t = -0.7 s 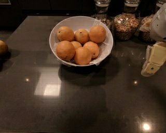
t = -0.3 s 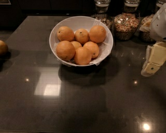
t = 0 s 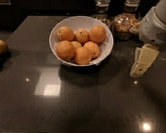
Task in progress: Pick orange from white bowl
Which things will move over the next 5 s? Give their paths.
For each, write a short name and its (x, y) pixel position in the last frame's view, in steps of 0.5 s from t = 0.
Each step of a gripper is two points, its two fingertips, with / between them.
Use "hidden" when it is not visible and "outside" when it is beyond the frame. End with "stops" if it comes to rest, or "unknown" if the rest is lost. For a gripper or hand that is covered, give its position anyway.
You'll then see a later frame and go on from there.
robot gripper: (134, 76)/(130, 31) (114, 74)/(111, 28) (101, 75)/(98, 29) (93, 77)/(90, 30) (81, 75)/(79, 30) (72, 72)/(70, 29) (69, 69)/(68, 30) (67, 66)/(66, 30) (66, 63)/(65, 32) (66, 62)/(65, 35) (65, 61)/(64, 38)

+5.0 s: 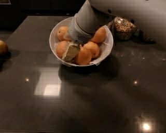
large orange: (65, 50) (65, 50) (65, 50) (65, 50) (65, 50) (65, 50) (66, 49) (68, 47) (70, 45) (71, 40) (75, 31)
robot gripper: (65, 61)/(64, 38) (64, 61)/(63, 38) (64, 62)/(62, 39) (63, 61)/(62, 40) (63, 61)/(62, 41) (63, 60)/(62, 41) (65, 59)/(63, 40) (67, 58)/(65, 37) (69, 56)/(67, 35) (71, 50)/(69, 30) (75, 41)/(73, 21)

